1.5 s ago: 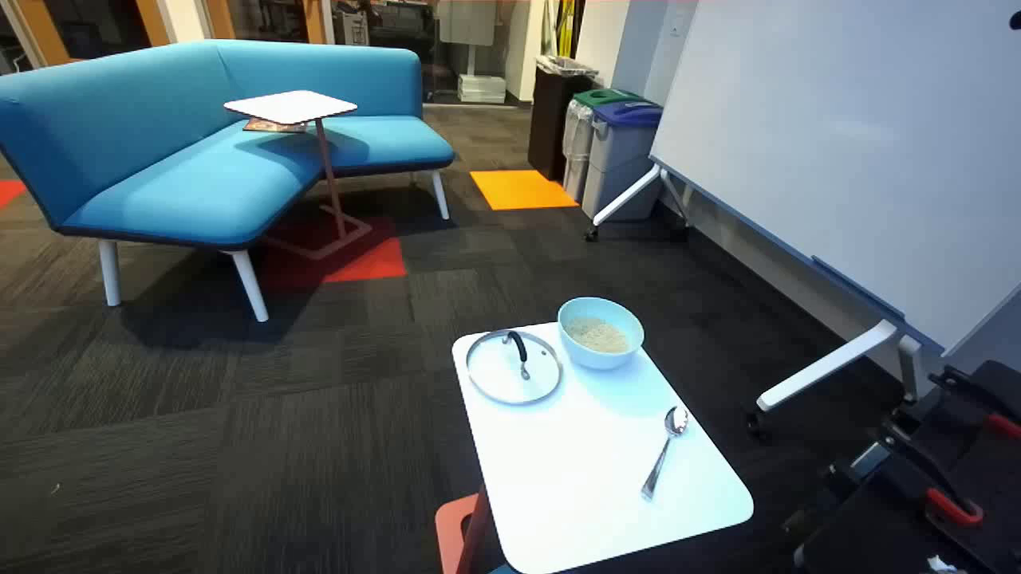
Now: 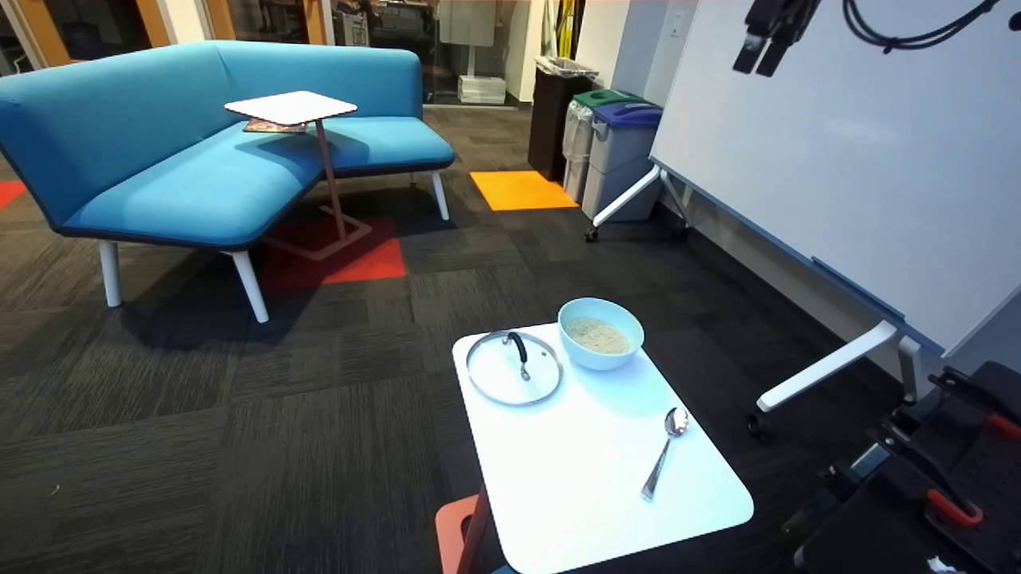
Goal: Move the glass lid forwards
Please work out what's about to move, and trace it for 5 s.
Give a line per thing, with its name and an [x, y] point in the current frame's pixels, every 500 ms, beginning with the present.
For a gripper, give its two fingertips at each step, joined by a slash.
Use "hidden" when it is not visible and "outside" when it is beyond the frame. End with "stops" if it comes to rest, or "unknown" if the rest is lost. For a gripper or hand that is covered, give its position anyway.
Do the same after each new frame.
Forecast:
gripper: [760, 74]/[740, 71] [680, 125]/[644, 126] [680, 139]/[638, 139] [623, 241]/[574, 244] [547, 304]/[499, 304] [542, 317]/[494, 317] [542, 334]/[493, 339] [539, 336]/[491, 342] [532, 333]/[487, 338] [513, 340]/[495, 343] [511, 342]/[503, 343]

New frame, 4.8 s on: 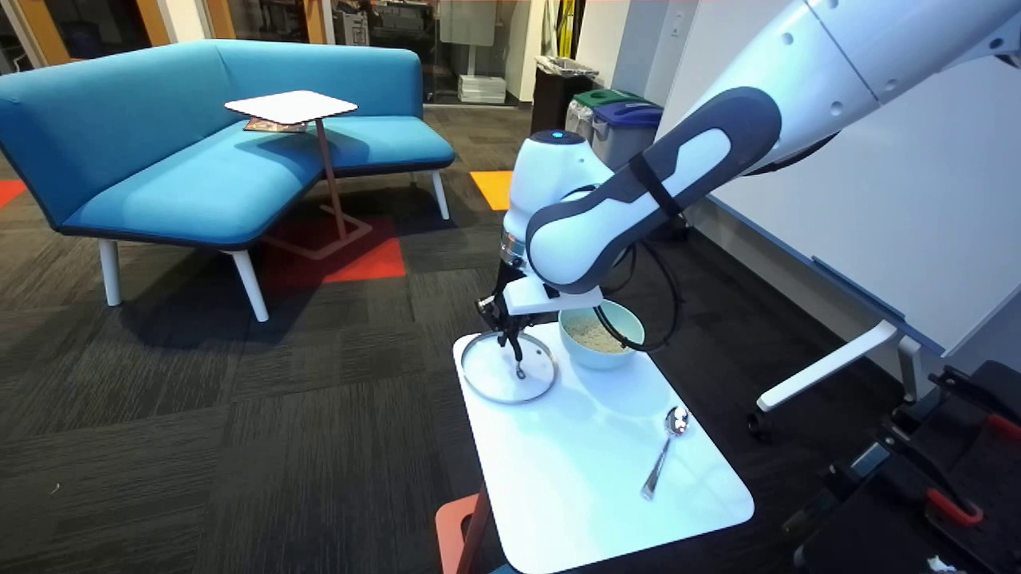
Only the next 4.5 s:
glass lid with black handle: [509, 365] [514, 379] [518, 393] [531, 406] [560, 420] [580, 429] [586, 438] [587, 447] [581, 451] [577, 451]
gripper: [510, 341]/[503, 342] [512, 348]/[505, 349] [515, 360]/[507, 361] [528, 382]/[520, 383] [567, 401]/[559, 402] [581, 397]/[573, 398] [588, 407]/[579, 408] [586, 416]/[577, 418] [579, 419]/[571, 421] [585, 416]/[558, 422]

